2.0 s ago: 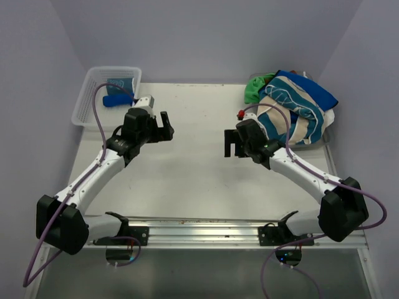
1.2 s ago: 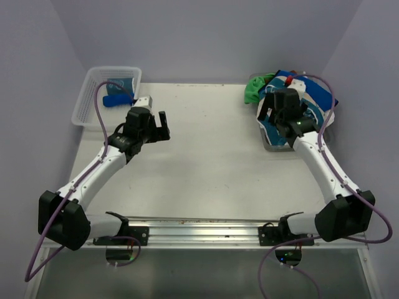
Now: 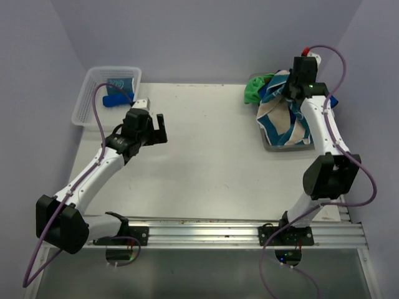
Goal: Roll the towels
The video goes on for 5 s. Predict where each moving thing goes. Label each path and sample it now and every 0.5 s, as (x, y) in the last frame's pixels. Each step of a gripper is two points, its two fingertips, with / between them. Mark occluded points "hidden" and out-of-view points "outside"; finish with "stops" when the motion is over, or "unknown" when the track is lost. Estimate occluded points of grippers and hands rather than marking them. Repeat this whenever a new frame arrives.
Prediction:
teal and beige Doraemon towel: (284, 111) (241, 89) (205, 135) (198, 148) (198, 148) (196, 132) (192, 121) (195, 141) (190, 141) (187, 141) (192, 145)
robot's left gripper: (144, 137)/(165, 134) (125, 127)/(147, 121) (119, 126)/(141, 118) (155, 166)/(176, 164) (167, 167)/(171, 167) (158, 121)/(158, 121) (134, 104)/(134, 104) (143, 123)/(143, 123) (143, 124)/(143, 124) (144, 120)/(144, 120) (133, 104)/(133, 104)
robot's right gripper: (289, 92)/(289, 92) (268, 49)/(269, 49) (214, 112)/(229, 112) (222, 157)/(238, 157) (225, 169)/(233, 171) (238, 114)/(238, 114) (252, 90)/(252, 90) (232, 123)/(249, 124) (232, 157)/(250, 161) (233, 141)/(233, 141) (251, 116)/(251, 116)

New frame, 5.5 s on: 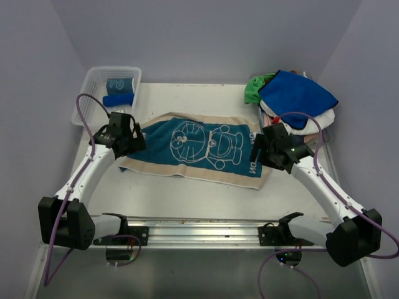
teal and beige Doraemon towel: (198, 149) (199, 149) (199, 149) (199, 149) (199, 149) (199, 149) (199, 149) (199, 149) (197, 149) (190, 135) (191, 136)
robot's left gripper: (122, 154)/(142, 148) (112, 186)/(128, 175) (117, 175)/(127, 163) (125, 165)/(126, 164) (119, 168)/(128, 153) (116, 167)/(125, 153) (118, 168)/(126, 154) (125, 163)/(126, 161) (120, 153)/(120, 153) (117, 137)/(117, 137) (113, 140)/(113, 140)
robot's right gripper: (252, 159)/(270, 164) (251, 174)/(268, 179) (250, 175)/(267, 180) (251, 179)/(268, 185) (251, 179)/(268, 185) (250, 178)/(267, 184) (249, 177)/(266, 183) (249, 177)/(266, 183) (250, 183)/(262, 190) (251, 144)/(251, 144) (260, 145)/(271, 149)

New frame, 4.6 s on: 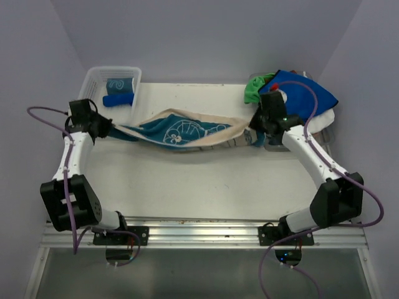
teal and beige Doraemon towel: (188, 131) (192, 137) (192, 140) (193, 141) (194, 141) (194, 141) (194, 138) (194, 135) (197, 153) (196, 172) (190, 180)
robot's left gripper: (113, 126)/(113, 126) (118, 153)/(118, 153) (122, 169)/(122, 169) (116, 163)/(116, 163) (115, 162)/(115, 162) (115, 163)/(115, 163) (113, 160)/(113, 160) (94, 119)/(94, 119) (75, 107)/(75, 107) (66, 117)/(66, 117) (113, 141)/(113, 141)
robot's right gripper: (251, 126)/(251, 126) (257, 158)/(276, 164) (258, 175)/(275, 182) (251, 165)/(267, 168) (255, 167)/(268, 171) (256, 169)/(268, 173) (265, 164)/(265, 164) (291, 123)/(291, 123) (332, 138)/(332, 138) (339, 157)/(339, 157) (279, 145)/(280, 145)

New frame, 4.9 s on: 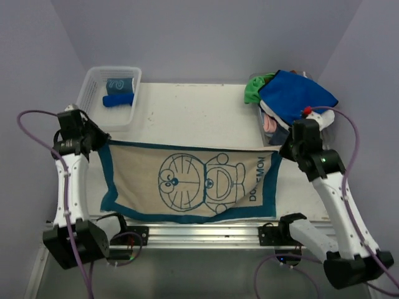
teal and beige Doraemon towel: (190, 182) (191, 173) (193, 176) (194, 182) (195, 184) (195, 184) (194, 184) (193, 181) (193, 178) stops
robot's left gripper: (109, 136)/(109, 136) (117, 135)/(117, 135) (116, 151)/(116, 151) (116, 172)/(116, 172) (116, 184)/(116, 184) (105, 188)/(117, 170) (122, 181)/(132, 169) (125, 173)/(134, 162) (111, 161)/(120, 152) (114, 159)/(121, 152) (107, 158)/(116, 148)
robot's right gripper: (284, 148)/(284, 148) (270, 129)/(271, 129) (278, 147)/(278, 147) (280, 168)/(280, 168) (282, 180)/(282, 180) (277, 178)/(285, 184) (264, 171)/(267, 173) (261, 175)/(264, 177) (261, 174)/(264, 175) (261, 174)/(264, 175) (262, 171)/(265, 172)

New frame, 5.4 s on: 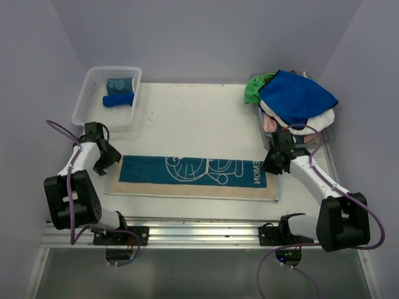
teal and beige Doraemon towel: (193, 178) (191, 178) (178, 173) (166, 169) (164, 168) (164, 168) (165, 167) (169, 165) (180, 165) (187, 166) (192, 166)
robot's left gripper: (106, 173)/(117, 162) (110, 177)/(117, 171) (108, 168)/(108, 168) (91, 139)/(91, 139) (92, 136)/(92, 136) (93, 135)/(94, 135) (102, 130)/(103, 130) (111, 125)/(111, 125) (160, 129)/(160, 129) (195, 146)/(196, 146) (201, 144)/(201, 144)
robot's right gripper: (263, 168)/(266, 170) (263, 168)/(266, 170) (264, 170)/(267, 171) (251, 176)/(258, 177) (242, 172)/(247, 173) (238, 160)/(239, 160) (238, 165)/(239, 165) (240, 176)/(241, 176) (234, 169)/(235, 169) (232, 167)/(232, 167) (232, 168)/(243, 169)

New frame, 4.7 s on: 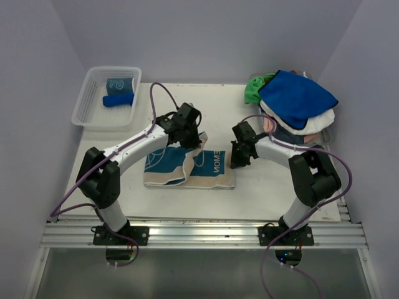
teal and beige Doraemon towel: (189, 166) (194, 166) (195, 166) (196, 166) (198, 166) (200, 166) (201, 167) (203, 168) stops
robot's left gripper: (199, 147)/(200, 146) (201, 144)/(201, 144) (201, 143)/(201, 143) (214, 146)/(215, 146) (221, 151)/(221, 151) (227, 149)/(227, 149) (225, 152)/(230, 151) (208, 147)/(222, 142) (180, 161)/(193, 156) (177, 168)/(189, 164) (174, 167)/(186, 163)
robot's right gripper: (232, 166)/(233, 167) (233, 169)/(244, 171) (237, 172)/(237, 172) (235, 169)/(235, 169) (235, 169)/(235, 169) (234, 169)/(234, 169) (234, 169)/(235, 169) (254, 164)/(260, 166) (237, 158)/(242, 159) (231, 168)/(236, 168) (237, 170)/(241, 170)

